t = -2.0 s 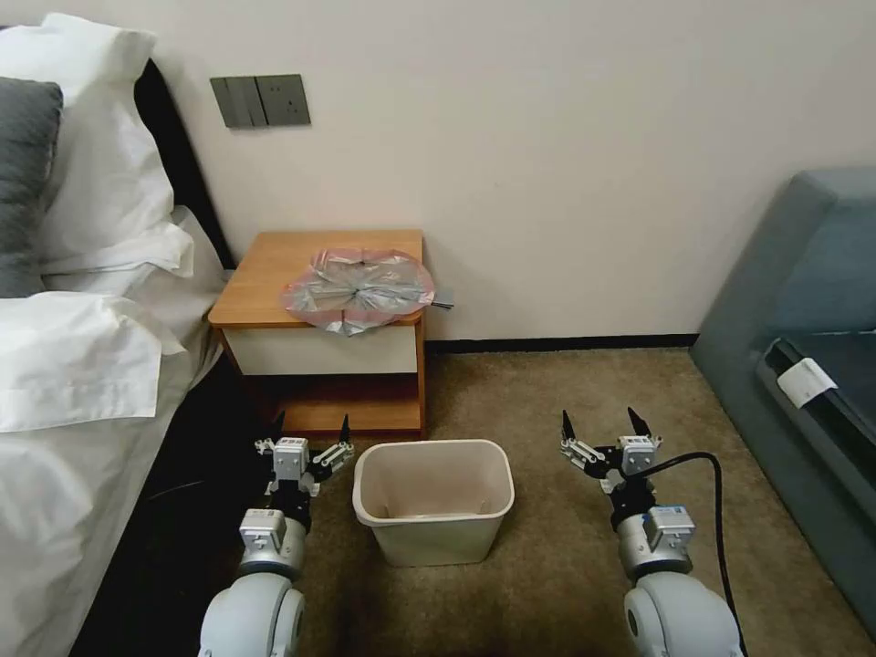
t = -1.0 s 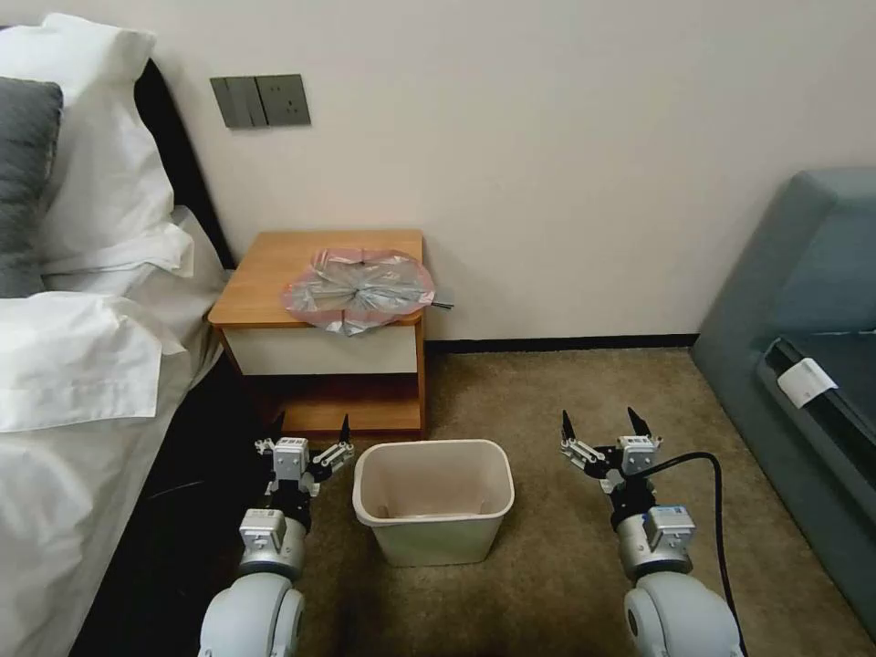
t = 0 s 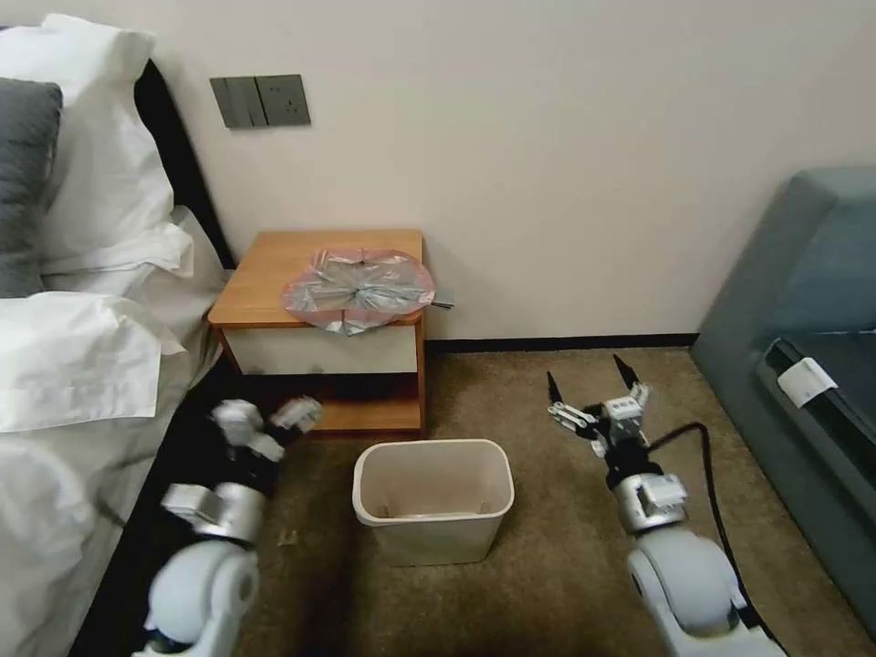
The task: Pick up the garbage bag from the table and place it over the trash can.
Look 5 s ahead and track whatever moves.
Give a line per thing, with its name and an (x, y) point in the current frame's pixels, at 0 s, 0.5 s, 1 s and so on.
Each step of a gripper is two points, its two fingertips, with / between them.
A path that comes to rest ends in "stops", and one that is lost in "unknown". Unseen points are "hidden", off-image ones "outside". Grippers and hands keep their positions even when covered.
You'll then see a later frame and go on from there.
gray garbage bag with pink rim: (360, 290) (360, 290) (360, 290) (360, 290) (360, 290) (361, 290) (359, 294) (354, 331) (353, 379) (357, 442) (360, 492)
robot's left gripper: (240, 360)/(301, 356) (251, 391)/(313, 390) (237, 393)/(300, 389) (247, 401)/(308, 396) (246, 404)/(308, 399) (249, 408)/(310, 403) (240, 407)/(301, 402) (211, 407)/(276, 399) (192, 402)/(260, 390) (195, 399)/(262, 387) (214, 398)/(279, 388)
robot's right gripper: (619, 363)/(554, 378) (532, 303)/(489, 340) (482, 276)/(457, 318) (461, 273)/(439, 317) (446, 283)/(433, 310) (440, 297)/(439, 300) (440, 295)/(440, 296) (442, 319)/(442, 319) (439, 407)/(439, 407) (442, 457)/(442, 457) (459, 456)/(453, 474)

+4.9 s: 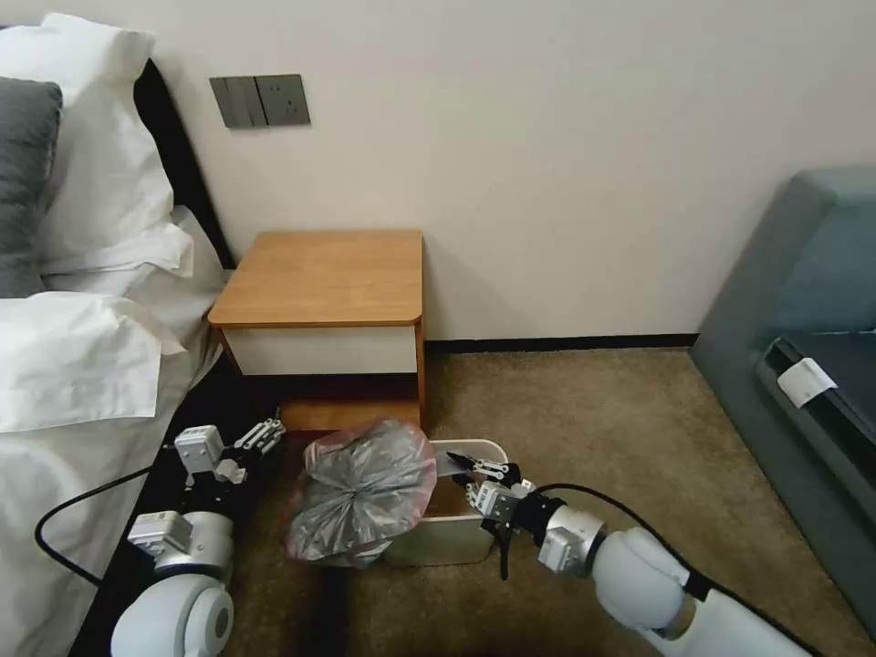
gray garbage bag with pink rim: (360, 493) (360, 489) (372, 490) (393, 487) (400, 484) (405, 483) (395, 470) (375, 449) (355, 427) (351, 413) (351, 412)
cream plastic trash can: (434, 500) (434, 500) (434, 500) (434, 500) (434, 500) (434, 500) (427, 485) (415, 460) (402, 435) (401, 425) (403, 424)
robot's left gripper: (210, 399)/(276, 389) (230, 393)/(293, 385) (296, 396)/(355, 398) (323, 471)/(374, 466) (335, 467)/(381, 460) (339, 475)/(378, 469) (356, 483)/(383, 480) (356, 478)/(361, 478) (329, 429)/(335, 429) (319, 402)/(325, 402) (322, 403)/(328, 403)
robot's right gripper: (452, 456)/(447, 468) (510, 427)/(494, 473) (548, 368)/(510, 424) (526, 383)/(485, 438) (530, 390)/(490, 445) (530, 394)/(488, 449) (534, 393)/(491, 449) (536, 389)/(493, 446) (534, 359)/(472, 404) (472, 379)/(412, 412) (429, 397)/(375, 436)

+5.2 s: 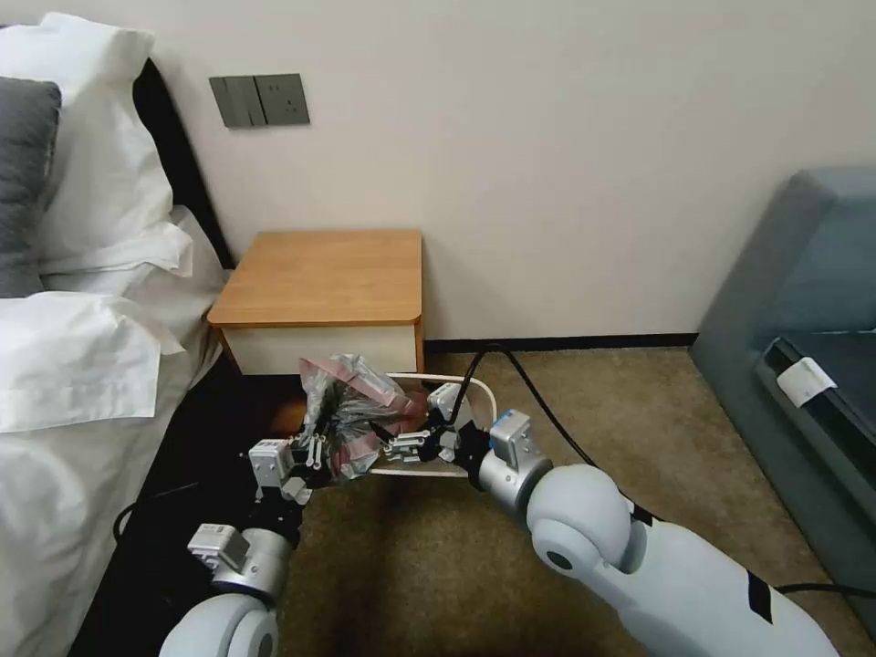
gray garbage bag with pink rim: (352, 413) (351, 414) (346, 415) (350, 417) (372, 416) (384, 413) (387, 413) (379, 407) stops
cream plastic trash can: (404, 424) (401, 425) (397, 423) (395, 434) (402, 445) (393, 428) (388, 424) (376, 415) stops
robot's left gripper: (322, 404)/(328, 404) (319, 405)/(326, 405) (315, 404)/(321, 403) (313, 410)/(319, 410) (319, 412)/(326, 413) (312, 393)/(319, 393) (299, 383)/(305, 383) (290, 382)/(296, 381) (284, 390)/(290, 389) (292, 391)/(298, 390) (293, 391)/(299, 390)
robot's right gripper: (424, 386)/(372, 424) (404, 391)/(371, 416) (391, 409)/(387, 412) (381, 390)/(381, 391) (423, 333)/(422, 334) (473, 346)/(473, 347) (503, 374)/(498, 378) (528, 381)/(497, 406) (528, 354)/(471, 394) (466, 363)/(434, 431) (428, 383)/(411, 437)

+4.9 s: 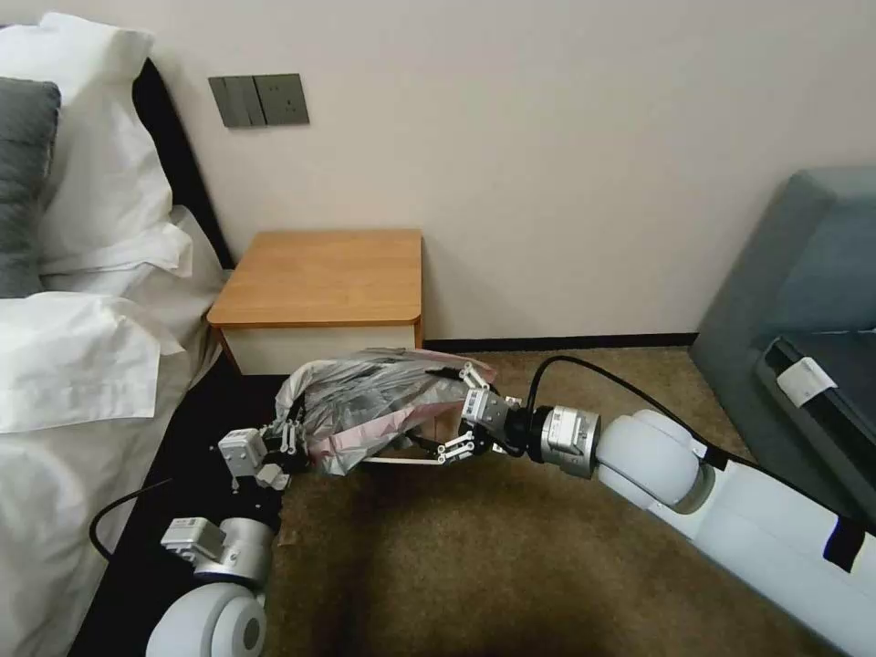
gray garbage bag with pink rim: (378, 404) (380, 405) (376, 407) (371, 409) (371, 410) (375, 412) (373, 422) (373, 424) (374, 420) (377, 415) (381, 409)
robot's right gripper: (429, 375)/(410, 436) (422, 399)/(415, 424) (417, 422)/(417, 423) (413, 465)/(413, 466) (426, 472)/(426, 472) (440, 462)/(439, 467) (430, 504)/(424, 570) (495, 360)/(447, 417) (473, 370)/(445, 402) (457, 387)/(454, 391) (467, 373)/(467, 373)

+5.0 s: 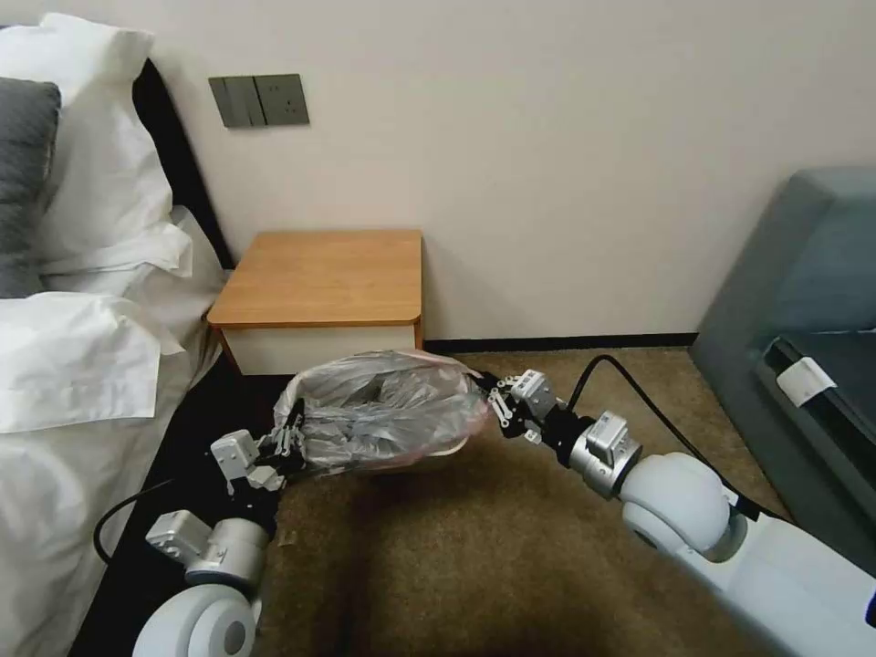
gray garbage bag with pink rim: (381, 409) (383, 404) (378, 407) (379, 410) (372, 410) (361, 392) (370, 402) (381, 406) stops
cream plastic trash can: (376, 409) (378, 405) (376, 423) (378, 430) (371, 426) (356, 396) (365, 405) (375, 409) stops
robot's left gripper: (293, 402)/(299, 400) (293, 387)/(298, 385) (288, 392)/(292, 389) (287, 402)/(291, 398) (286, 400)/(289, 396) (276, 403)/(280, 399) (286, 409)/(290, 406) (297, 411)/(302, 408) stops
robot's right gripper: (467, 373)/(467, 373) (483, 371)/(482, 371) (476, 391)/(476, 392) (481, 378)/(481, 378) (470, 403)/(470, 403) (518, 374)/(500, 399) (491, 353)/(462, 424) (466, 386)/(453, 445) (453, 419)/(450, 433) (448, 413)/(446, 422) (450, 395)/(446, 444)

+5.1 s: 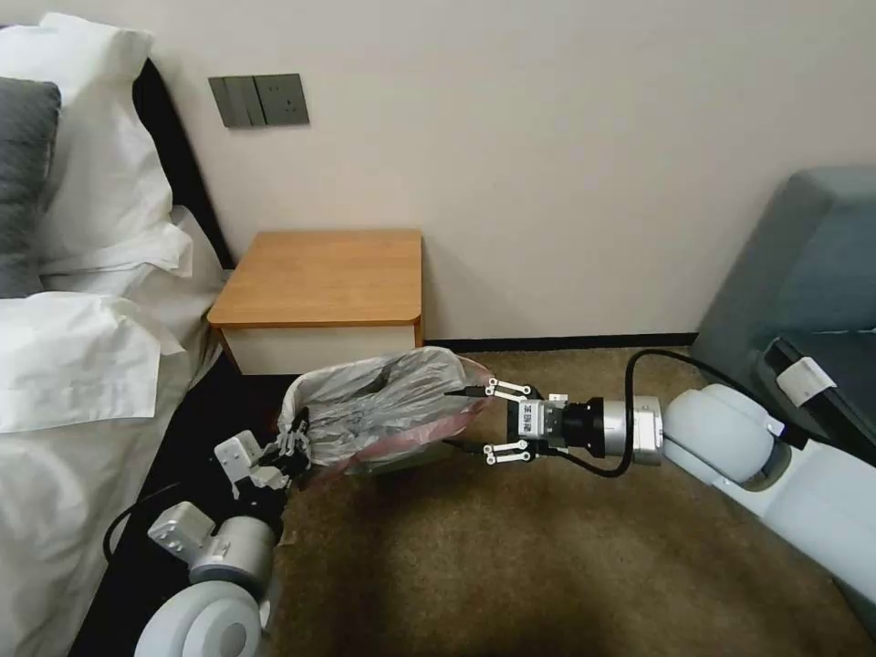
robot's right gripper: (451, 395)/(448, 441) (455, 423)/(454, 432) (448, 420)/(448, 421) (438, 399)/(439, 430) (443, 401)/(447, 443) (445, 415)/(450, 450) (449, 434)/(449, 434) (462, 458)/(462, 459) (479, 467)/(479, 467) (496, 392)/(495, 393) (500, 362)/(477, 375)

